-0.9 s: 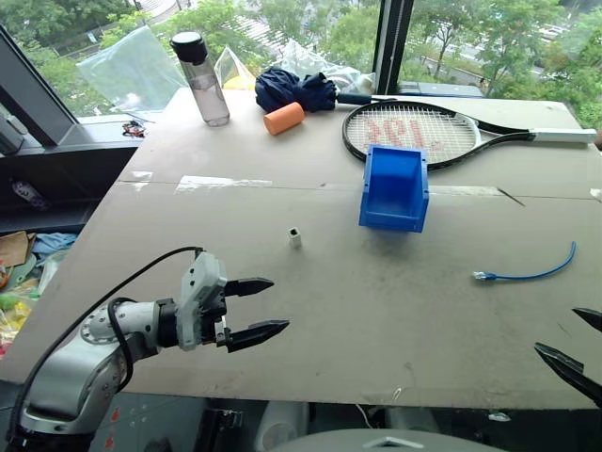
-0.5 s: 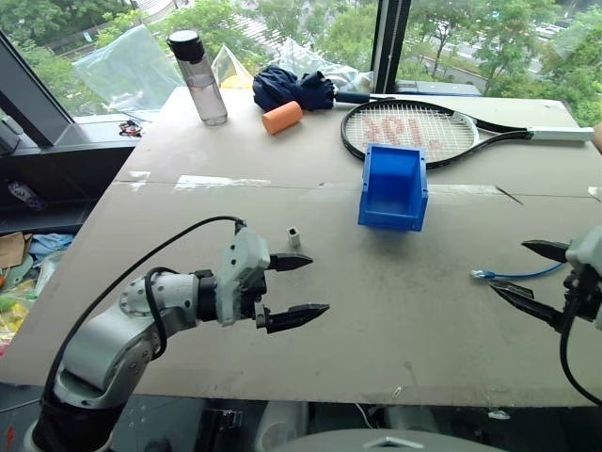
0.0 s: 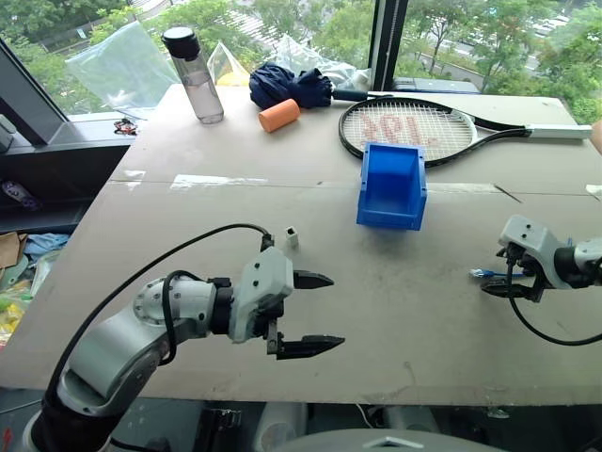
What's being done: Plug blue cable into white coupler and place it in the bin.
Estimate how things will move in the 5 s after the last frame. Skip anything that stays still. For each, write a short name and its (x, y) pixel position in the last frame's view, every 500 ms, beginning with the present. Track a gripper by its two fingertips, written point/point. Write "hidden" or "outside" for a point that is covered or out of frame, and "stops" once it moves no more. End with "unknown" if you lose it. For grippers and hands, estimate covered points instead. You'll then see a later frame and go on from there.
blue network cable: (529, 275) (497, 273) (431, 273) (433, 274) (436, 276) (445, 244) (447, 233) (456, 230) (464, 229) (470, 232) (477, 233)
left gripper: (334, 282)/(345, 339) (344, 282)/(363, 341) (305, 252)/(320, 293) (353, 249)/(365, 287) (378, 266)/(383, 280) (382, 251)/(386, 258) (382, 242)/(386, 249) (381, 240)/(384, 248) (324, 215)/(339, 234) (290, 214)/(310, 239) (306, 234)/(316, 250)
right gripper: (497, 253)/(481, 287) (451, 270)/(449, 279) (386, 270)/(383, 277) (444, 268)/(424, 303) (464, 295)/(428, 327) (428, 282)/(396, 300) (401, 253)/(381, 264) (391, 235)/(382, 241) (394, 230)/(388, 235) (400, 234)/(394, 238) (401, 238)/(395, 243)

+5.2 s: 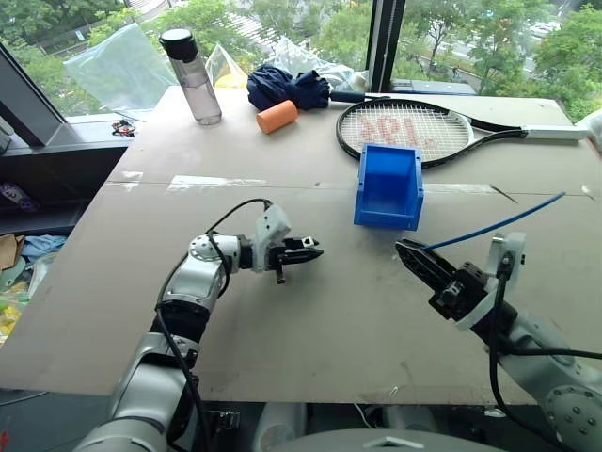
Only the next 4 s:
blue network cable: (481, 232) (413, 204) (403, 208) (398, 207) (393, 205) (385, 210) (371, 212) (386, 209) (416, 175)
white coupler: (309, 246) (365, 278) (363, 279) (362, 280) (360, 282) (360, 283) (359, 284) (362, 279) (371, 219)
left gripper: (319, 242)/(324, 251) (374, 276)/(377, 289) (372, 278)/(375, 291) (371, 280)/(373, 293) (370, 282)/(372, 295) (370, 282)/(372, 296) (367, 282)/(370, 296) (360, 268)/(366, 298) (333, 222)/(350, 258)
right gripper: (401, 239)/(395, 244) (363, 246)/(358, 252) (355, 256)/(350, 265) (355, 257)/(351, 266) (355, 257)/(351, 267) (352, 265)/(349, 274) (350, 268)/(347, 278) (357, 260)/(353, 270) (373, 191)/(368, 198)

